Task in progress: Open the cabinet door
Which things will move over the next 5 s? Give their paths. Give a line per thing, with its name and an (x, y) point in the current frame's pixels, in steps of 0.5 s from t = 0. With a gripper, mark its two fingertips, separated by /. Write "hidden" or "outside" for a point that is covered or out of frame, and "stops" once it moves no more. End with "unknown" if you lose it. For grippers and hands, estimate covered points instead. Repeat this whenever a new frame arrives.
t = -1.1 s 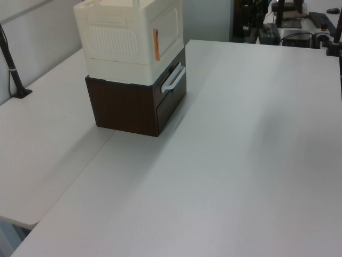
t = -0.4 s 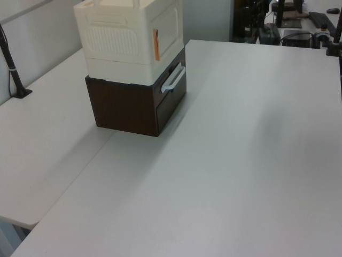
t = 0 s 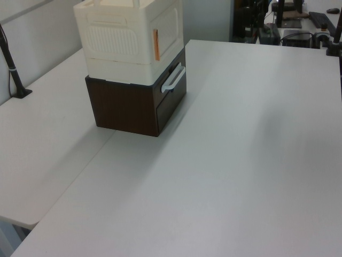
gripper: (260, 28)/(250, 37) (260, 28)/(250, 37) (260, 28)/(250, 37) (253, 33)/(243, 40) (232, 32)/(222, 38) (199, 29)/(190, 35) (179, 36)/(167, 42) (167, 31)/(156, 38) (168, 20)/(155, 25) (171, 27)/(159, 33) (165, 42)/(157, 48)

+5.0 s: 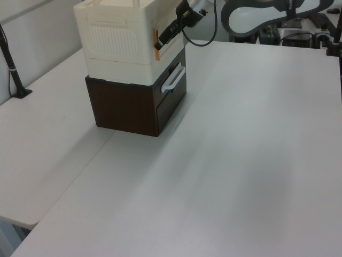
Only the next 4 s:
cream cabinet door with orange handle: (167, 32) (167, 32) (167, 32) (166, 32) (167, 32) (174, 32) (194, 31) (209, 24) (215, 19)
gripper: (165, 42)/(157, 48) (161, 44)/(158, 46) (160, 41)/(156, 45) (158, 45)/(154, 48) (157, 46)/(155, 47) (172, 46)/(170, 47) (212, 41)/(208, 44) (250, 29)/(242, 37) (265, 29)/(255, 38)

